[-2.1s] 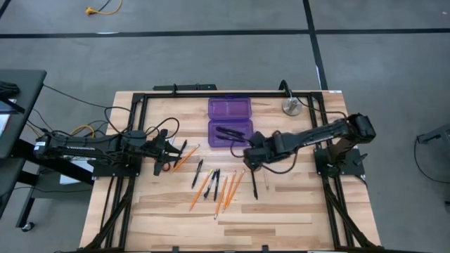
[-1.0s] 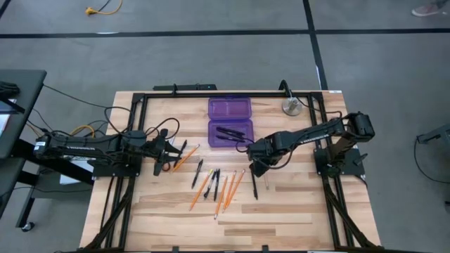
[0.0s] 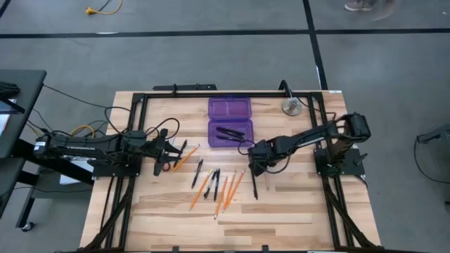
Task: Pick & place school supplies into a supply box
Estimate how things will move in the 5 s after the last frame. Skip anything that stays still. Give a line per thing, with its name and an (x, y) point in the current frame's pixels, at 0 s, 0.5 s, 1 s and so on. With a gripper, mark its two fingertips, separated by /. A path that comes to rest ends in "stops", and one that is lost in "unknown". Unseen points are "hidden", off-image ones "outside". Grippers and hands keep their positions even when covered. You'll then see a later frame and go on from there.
pale pink pencil: (266, 174) (266, 174) (268, 173) (268, 165) (266, 148) (263, 131) (274, 123) (290, 121) stops
robot's right gripper: (263, 166)/(269, 162) (265, 166)/(270, 162) (266, 163)/(267, 162) (266, 161)/(266, 161) (266, 152)/(266, 152) (250, 128)/(250, 128) (248, 120)/(248, 120) (281, 120)/(281, 120) (292, 119)/(292, 119) (292, 125)/(296, 122) (294, 125)/(299, 121)

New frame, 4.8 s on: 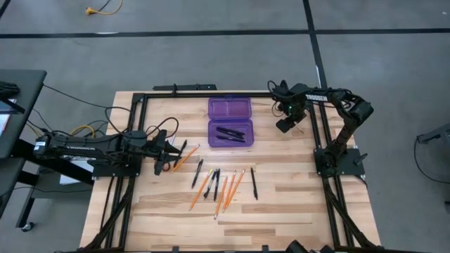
robot's right gripper: (292, 127)/(297, 123) (293, 124)/(298, 121) (293, 128)/(297, 124) (290, 130)/(291, 129) (288, 133)/(288, 133) (282, 138)/(282, 138) (277, 138)/(277, 138) (275, 137)/(276, 137) (275, 133)/(275, 133) (272, 126)/(275, 123) (278, 132)/(281, 128)

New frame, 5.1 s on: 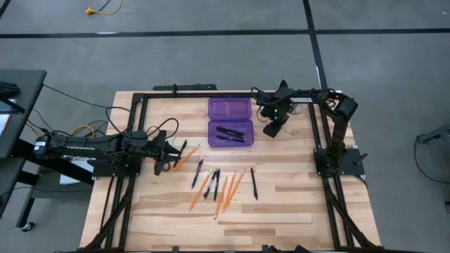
pale pink pencil: hidden hidden hidden (239, 120) (233, 132) (231, 135) stops
robot's right gripper: (278, 132)/(281, 128) (278, 129)/(278, 128) (268, 123)/(268, 123) (246, 123)/(246, 123) (235, 127)/(235, 127) (237, 128)/(238, 125) (247, 152)/(253, 145) (247, 167)/(256, 162) (249, 179)/(257, 175) (250, 182)/(258, 179) (252, 187)/(259, 184)

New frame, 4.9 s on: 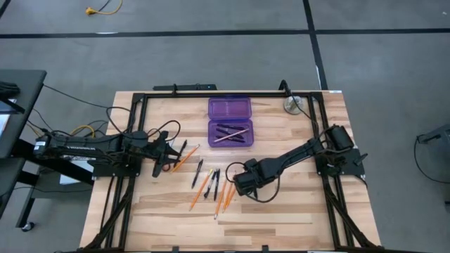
black pen: (254, 183) (255, 183) (255, 183) (255, 183) (255, 182) (253, 180) (249, 171) (240, 147) (234, 137) (231, 133) (231, 134)
robot's left gripper: (182, 156)/(181, 161) (182, 156)/(181, 161) (182, 156)/(181, 161) (182, 156)/(181, 161) (182, 157)/(181, 162) (182, 157)/(181, 162) (182, 157)/(181, 162) (182, 157)/(181, 161) (184, 152)/(184, 157) (185, 149)/(184, 153) (185, 147)/(185, 152)
robot's right gripper: (251, 187)/(259, 184) (255, 185)/(258, 184) (256, 184)/(257, 184) (255, 183)/(255, 183) (254, 181)/(255, 181) (254, 180)/(255, 180) (250, 171)/(250, 171) (241, 146)/(241, 146) (234, 122)/(234, 121) (232, 128)/(233, 126) (232, 130)/(233, 127)

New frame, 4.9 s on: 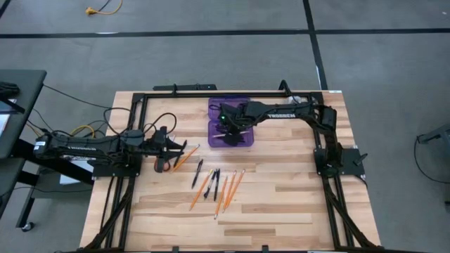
robot's left gripper: (185, 148)/(185, 153) (185, 144)/(185, 149) (191, 154)/(190, 159) (192, 153)/(193, 158) (186, 147)/(188, 151) (179, 141)/(182, 144) (180, 146)/(183, 149) (181, 141)/(183, 145) (189, 146)/(191, 150) (184, 146)/(186, 149) (186, 148)/(189, 152)
robot's right gripper: (231, 130)/(232, 127) (243, 125)/(244, 122) (250, 138)/(252, 135) (242, 152)/(243, 148) (240, 163)/(240, 159) stops

